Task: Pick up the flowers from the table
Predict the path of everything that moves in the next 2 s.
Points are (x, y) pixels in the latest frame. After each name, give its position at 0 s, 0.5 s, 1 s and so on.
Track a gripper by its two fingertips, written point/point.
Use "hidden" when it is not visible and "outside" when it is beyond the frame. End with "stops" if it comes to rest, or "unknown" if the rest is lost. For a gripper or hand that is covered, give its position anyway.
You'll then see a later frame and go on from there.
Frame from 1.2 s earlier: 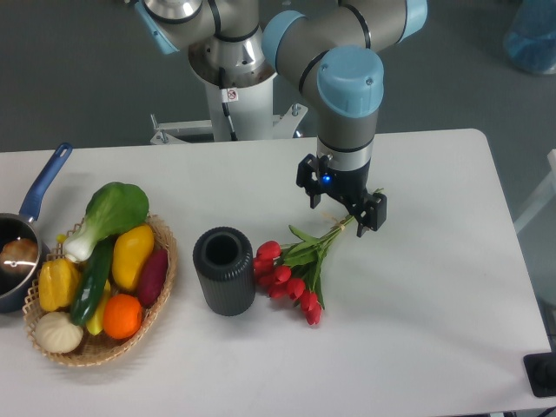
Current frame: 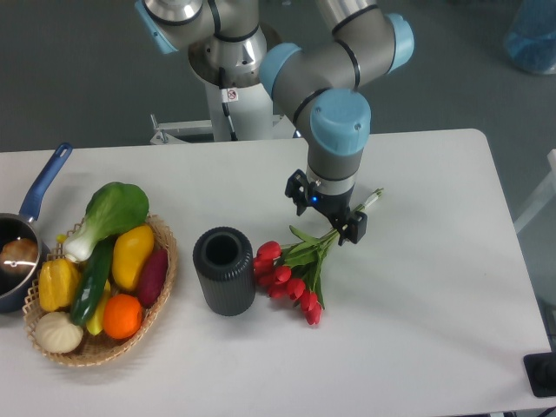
bouquet of red tulips: (308, 262) (308, 262) (308, 262) (308, 262) (319, 263)
black robot gripper: (300, 215)/(342, 244) (297, 228)/(337, 256) (295, 241)/(331, 269) (303, 252)/(322, 267) (319, 254)/(332, 262)

